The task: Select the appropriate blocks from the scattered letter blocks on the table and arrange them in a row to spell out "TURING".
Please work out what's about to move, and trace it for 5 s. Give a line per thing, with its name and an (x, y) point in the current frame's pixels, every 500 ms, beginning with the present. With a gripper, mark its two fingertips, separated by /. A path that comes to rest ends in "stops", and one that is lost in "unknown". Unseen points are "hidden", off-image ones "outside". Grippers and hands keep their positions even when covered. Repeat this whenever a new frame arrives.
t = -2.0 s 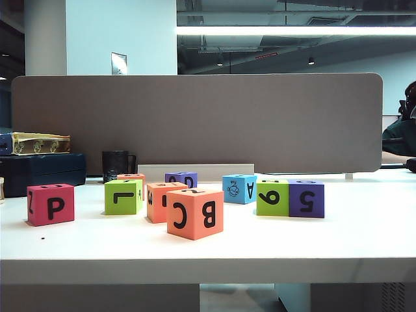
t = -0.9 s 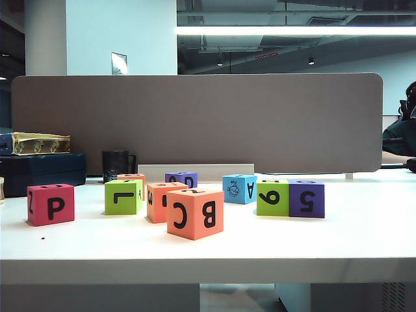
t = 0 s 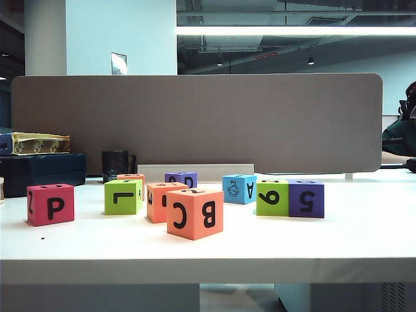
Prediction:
robot's left gripper: outside outside outside outside outside outside outside outside outside outside (13, 79)/(13, 78)

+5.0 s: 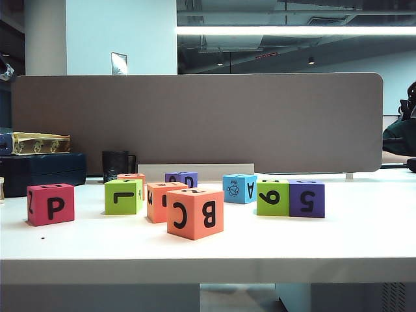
robot's left gripper: (12, 80)/(13, 79) (7, 90)/(8, 90) (67, 110)/(68, 110) (117, 78)/(118, 77) (135, 86)/(136, 86) (157, 101)/(158, 101) (203, 121)/(212, 117) (215, 138)/(243, 130) (221, 164)/(254, 160) (224, 178)/(258, 175) (231, 186)/(255, 186)

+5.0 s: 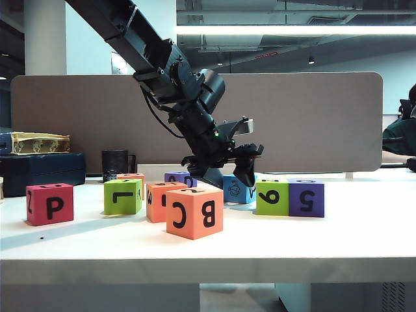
blue block with fish picture and letter A: (240, 189) (238, 188) (226, 157) (221, 174) (225, 187) (228, 193) (232, 192) (234, 198) stops
robot's left gripper: (231, 186)/(256, 186) (229, 185)/(248, 185) (216, 157)/(236, 153) (215, 177)/(238, 171) (215, 187)/(240, 183) (220, 196)/(246, 193) (218, 212)/(251, 208) (209, 208)/(248, 206) (210, 182)/(248, 180) (228, 190)/(248, 188) (244, 192)/(251, 191)

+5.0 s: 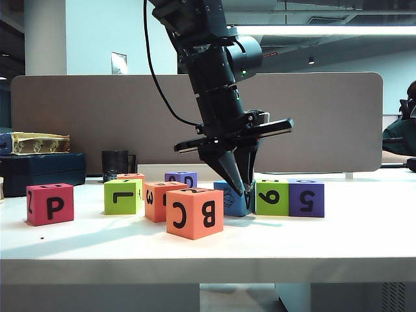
orange block with 3 and F: (166, 202) (166, 202) (166, 202) (166, 202) (166, 202) (161, 198) (154, 182) (145, 142) (114, 174) (99, 190) (99, 190)
robot's left gripper: (244, 192)/(251, 191) (254, 189)/(260, 188) (228, 133)/(234, 131) (169, 163)/(192, 165) (162, 178)/(181, 186) (163, 192)/(182, 199) (147, 173)/(159, 182) (140, 132)/(154, 142) (75, 136)/(104, 146) (65, 155)/(97, 158) (47, 167)/(72, 172)

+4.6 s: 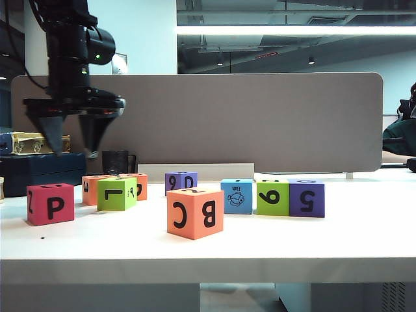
pink block with letter P: (51, 205) (47, 202) (44, 199) (54, 203) (57, 203) (57, 203) (57, 203) (57, 203) (58, 203) (88, 191) (144, 164)
robot's left gripper: (60, 157)/(92, 160) (41, 172)/(67, 176) (19, 196)/(42, 203) (41, 182)/(67, 185) (38, 182)/(75, 184) (39, 183)/(81, 183) (39, 189)/(79, 190) (38, 193)/(79, 195) (42, 194)/(74, 196) (76, 183)/(106, 178) (138, 152)/(160, 149)

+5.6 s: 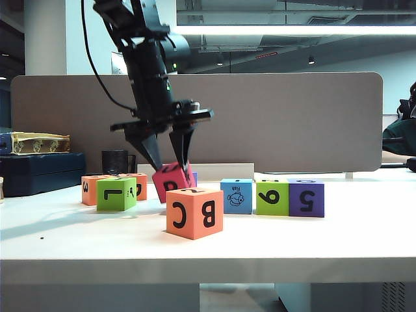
pink block with letter P: (174, 183) (183, 188) (190, 193) (195, 196) (196, 196) stops
green block with letter L: (116, 194) (116, 194) (116, 194) (116, 194) (116, 194) (116, 194) (116, 194) (121, 194) (136, 194) (155, 195) (163, 195)
robot's left gripper: (166, 170)/(184, 168) (176, 175)/(195, 173) (181, 183)/(202, 181) (181, 187)/(214, 183) (187, 150)/(217, 144) (116, 142)/(148, 145) (101, 174)/(144, 175) (99, 189)/(142, 191) (117, 193)/(158, 188) (147, 191)/(176, 187) (158, 198)/(187, 196)

